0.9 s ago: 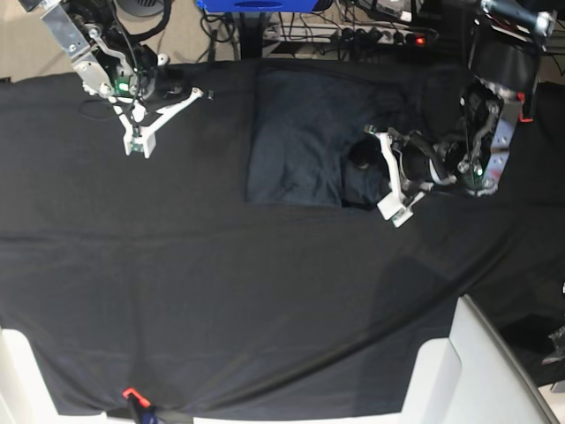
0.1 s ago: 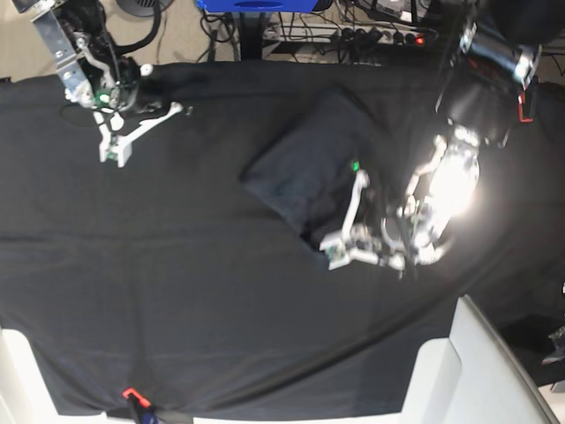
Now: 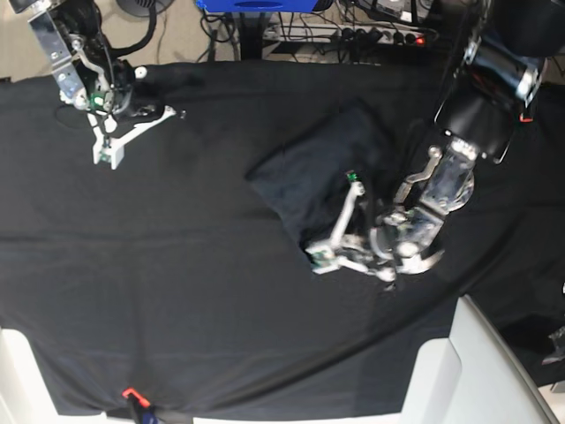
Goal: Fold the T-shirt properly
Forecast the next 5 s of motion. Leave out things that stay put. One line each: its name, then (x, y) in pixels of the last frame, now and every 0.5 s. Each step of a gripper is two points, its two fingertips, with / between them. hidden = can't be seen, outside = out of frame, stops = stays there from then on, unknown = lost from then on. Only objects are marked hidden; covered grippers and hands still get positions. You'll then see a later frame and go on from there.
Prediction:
dark navy T-shirt: (325, 181) (311, 187) (305, 186) stops
robot's left gripper: (344, 229)/(342, 224) (292, 230)/(292, 224) (282, 229)/(282, 224) (283, 228)/(283, 223) (286, 256)/(282, 221) (302, 298)/(296, 267) (333, 195)/(333, 195) (342, 160)/(342, 160) (344, 159)/(344, 158) (395, 141)/(395, 141) (423, 2)/(423, 2)
robot's right gripper: (145, 119)/(145, 119) (147, 128)/(147, 128) (144, 126)/(144, 126) (148, 123)/(147, 123) (148, 122)/(148, 122) (149, 122)/(148, 122) (227, 144)/(227, 144) (258, 156)/(258, 155) (254, 149)/(254, 149) (217, 127)/(216, 127) outside

